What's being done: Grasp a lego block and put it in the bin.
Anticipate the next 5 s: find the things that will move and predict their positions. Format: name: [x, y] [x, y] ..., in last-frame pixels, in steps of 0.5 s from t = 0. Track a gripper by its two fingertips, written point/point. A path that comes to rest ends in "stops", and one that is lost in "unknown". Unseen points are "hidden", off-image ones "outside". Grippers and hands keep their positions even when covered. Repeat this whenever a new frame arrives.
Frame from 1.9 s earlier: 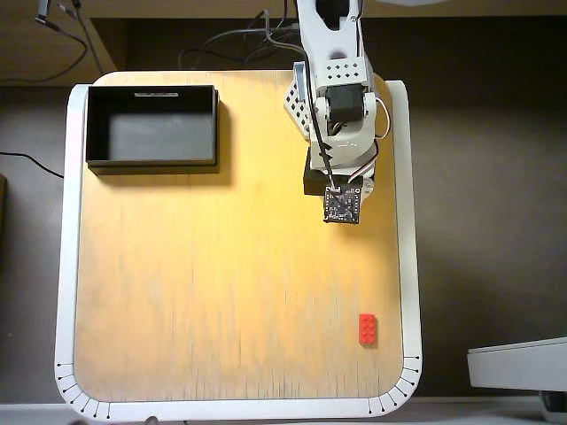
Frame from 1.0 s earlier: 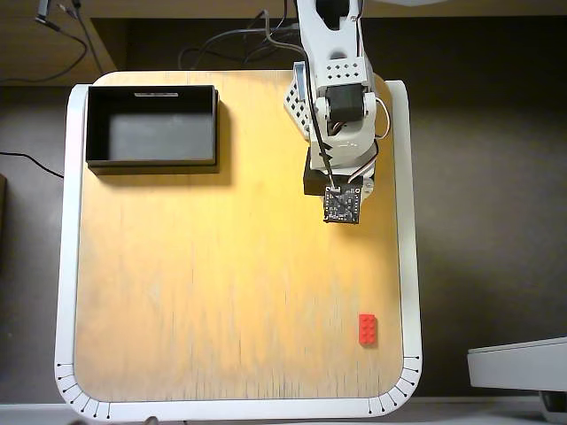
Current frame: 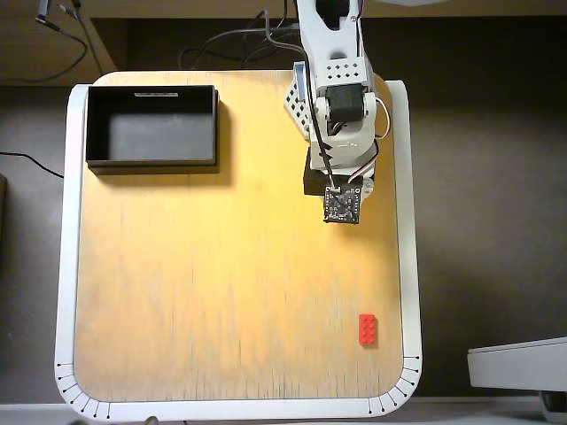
gripper: [396, 293]/[396, 293] [396, 293]/[396, 293] [395, 295]/[395, 295] [389, 317]/[389, 317] [395, 376]/[394, 376] [415, 418]/[399, 410] outside/[406, 423] outside outside outside outside

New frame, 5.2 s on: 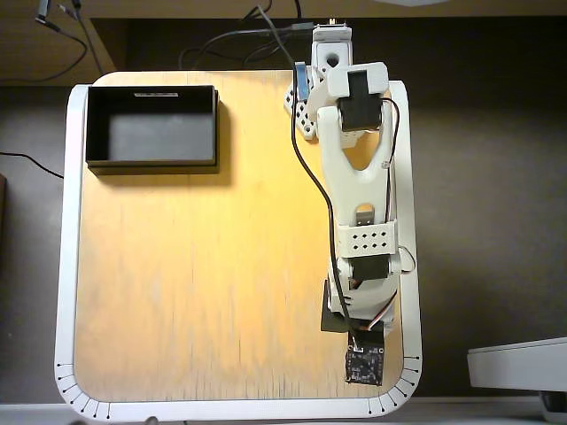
red lego block: hidden hidden hidden hidden hidden [188, 211] [152, 130] [161, 116] [164, 122] [167, 135] [167, 135]
gripper: outside outside outside outside outside/[273, 423] [79, 275]/[81, 273] [15, 158]/[20, 157] [38, 130]/[44, 131] [37, 125]/[44, 127] [34, 122]/[53, 126] [43, 187]/[47, 183]

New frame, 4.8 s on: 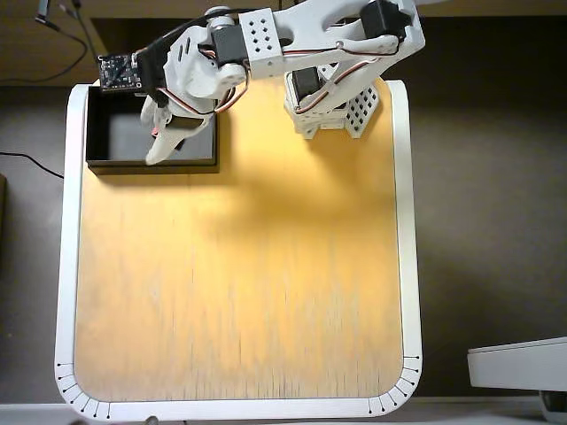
gripper: [28, 158]/[41, 155] [129, 226]/[118, 229] [312, 261]/[295, 274] [390, 243]/[388, 245] [401, 274]/[401, 274] [399, 288]/[399, 288] [393, 295]/[393, 295] [392, 294]/[392, 294] [398, 293]/[398, 293] stops

